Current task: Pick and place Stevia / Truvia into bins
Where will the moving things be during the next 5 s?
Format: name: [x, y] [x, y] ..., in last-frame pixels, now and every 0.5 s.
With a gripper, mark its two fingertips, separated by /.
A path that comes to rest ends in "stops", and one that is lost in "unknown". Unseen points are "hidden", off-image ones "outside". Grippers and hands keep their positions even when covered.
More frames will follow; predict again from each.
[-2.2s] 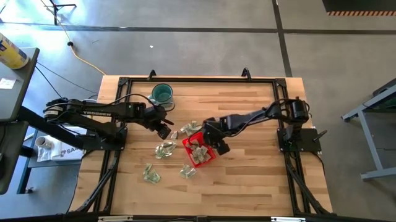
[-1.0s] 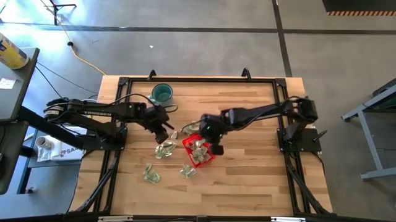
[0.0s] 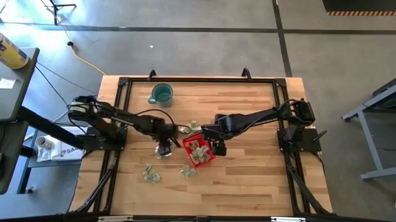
sweetener packet: [166, 145] [171, 139] [192, 144] stops
robot's left gripper: [166, 139]/[168, 145] [174, 139]/[175, 140] [194, 144]/[195, 147] [168, 142]/[172, 149] [156, 149]/[160, 154] [155, 150]/[161, 152] [153, 149]/[157, 151] [154, 147]/[157, 149] [154, 148]/[157, 149] [167, 143]/[167, 143] [196, 138]/[196, 138]
robot's right gripper: [215, 143]/[216, 132] [225, 139]/[227, 128] [224, 141]/[226, 130] [221, 142]/[221, 131] [208, 130]/[210, 119] [210, 129]/[212, 119] [210, 128]/[213, 118] [210, 128]/[213, 118] [210, 128]/[213, 118] [215, 129]/[217, 119] [232, 135]/[235, 125]

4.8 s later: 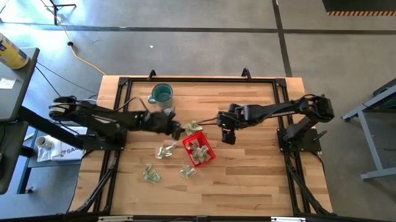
sweetener packet: [161, 154] [161, 154] hidden hidden hidden hidden hidden hidden [196, 148] stops
robot's left gripper: [185, 131]/[185, 131] [197, 144]/[199, 146] [165, 148]/[171, 155] [153, 155]/[160, 159] [155, 149]/[161, 153] [155, 150]/[158, 152] [162, 142]/[162, 142] [193, 138]/[193, 138] [187, 141]/[191, 146] [157, 135]/[163, 137] [154, 137]/[159, 139]
robot's right gripper: [224, 131]/[226, 121] [231, 137]/[234, 127] [228, 139]/[228, 129] [224, 143]/[225, 133] [223, 141]/[226, 132] [223, 141]/[227, 132] [224, 133]/[229, 125] [230, 127]/[236, 119] [221, 133]/[225, 124] [204, 125]/[203, 115] [196, 125]/[193, 118]

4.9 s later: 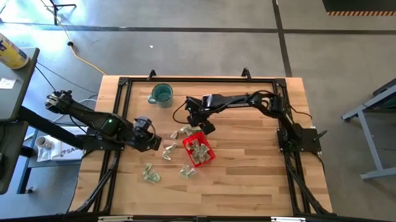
sweetener packet: [196, 129] [196, 129] [194, 128] [193, 128] [193, 128] [193, 128] hidden hidden hidden [196, 149] [196, 149]
robot's right gripper: [198, 126]/[194, 119] [195, 127]/[191, 121] [195, 125]/[192, 118] [192, 120]/[191, 114] [192, 125]/[190, 120] [191, 125]/[190, 120] [187, 116]/[187, 115] [201, 134]/[201, 134] [199, 147]/[199, 141] [207, 126]/[208, 114] [195, 124]/[196, 114]

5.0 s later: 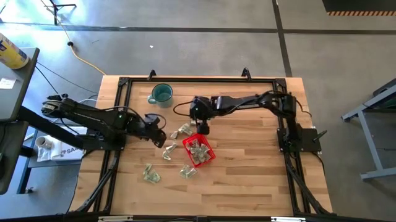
sweetener packet: [194, 125] [194, 125] [194, 125] hidden hidden [194, 147] stops
robot's left gripper: [160, 134]/[164, 137] [159, 131]/[164, 133] [158, 131]/[163, 134] [157, 132]/[161, 135] [152, 141]/[156, 145] [140, 159]/[145, 162] [142, 167]/[148, 169] [146, 166]/[151, 168] [150, 160]/[150, 160] [187, 143]/[187, 143] [190, 145]/[193, 148]
robot's right gripper: [195, 124]/[196, 114] [195, 128]/[195, 119] [196, 121]/[196, 118] [193, 120]/[193, 120] [195, 151]/[194, 146] [207, 155]/[209, 143] [216, 152]/[218, 139] [216, 145]/[218, 132] [224, 125]/[231, 113] [243, 134]/[251, 123] [235, 138]/[242, 127]

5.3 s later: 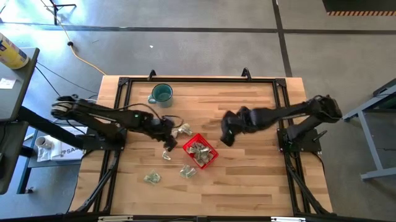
sweetener packet: [184, 128] [184, 128] hidden hidden hidden [199, 146] [198, 147] [197, 147] [197, 147] [197, 147] hidden
robot's left gripper: [171, 137]/[176, 143] [176, 128]/[177, 135] [187, 128]/[185, 136] [187, 127]/[186, 131] [193, 128]/[193, 128] [195, 144]/[195, 146] [180, 120]/[184, 127] [179, 120]/[183, 126] [183, 122]/[184, 122] [196, 142]/[196, 143] [196, 142]/[198, 147]
robot's right gripper: [226, 132]/[233, 121] [219, 129]/[225, 118] [221, 134]/[229, 124] [222, 132]/[230, 123] [226, 135]/[233, 124] [229, 139]/[235, 127] [230, 138]/[236, 127] [228, 135]/[235, 125] [228, 135]/[236, 125] [230, 145]/[235, 133] [228, 151]/[232, 139]

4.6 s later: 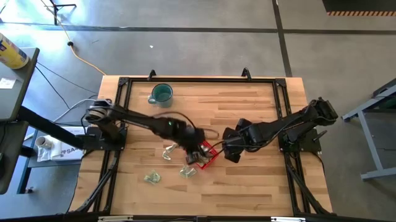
robot's left gripper: [198, 148]/[198, 149] [195, 143]/[198, 149] [173, 139]/[176, 145] [171, 130]/[175, 135] [171, 130]/[174, 135] [171, 130]/[174, 136] [172, 132]/[174, 134] [173, 133]/[174, 134] [176, 130]/[176, 130] [178, 140]/[178, 140] [191, 141]/[191, 141]
robot's right gripper: [229, 146]/[234, 134] [228, 152]/[232, 139] [230, 156]/[232, 143] [234, 159]/[237, 145] [230, 167]/[237, 156] [216, 167]/[210, 156] [234, 138]/[229, 126] [247, 134]/[242, 124] [243, 139]/[242, 132] [245, 140]/[243, 133] [252, 136]/[247, 129]

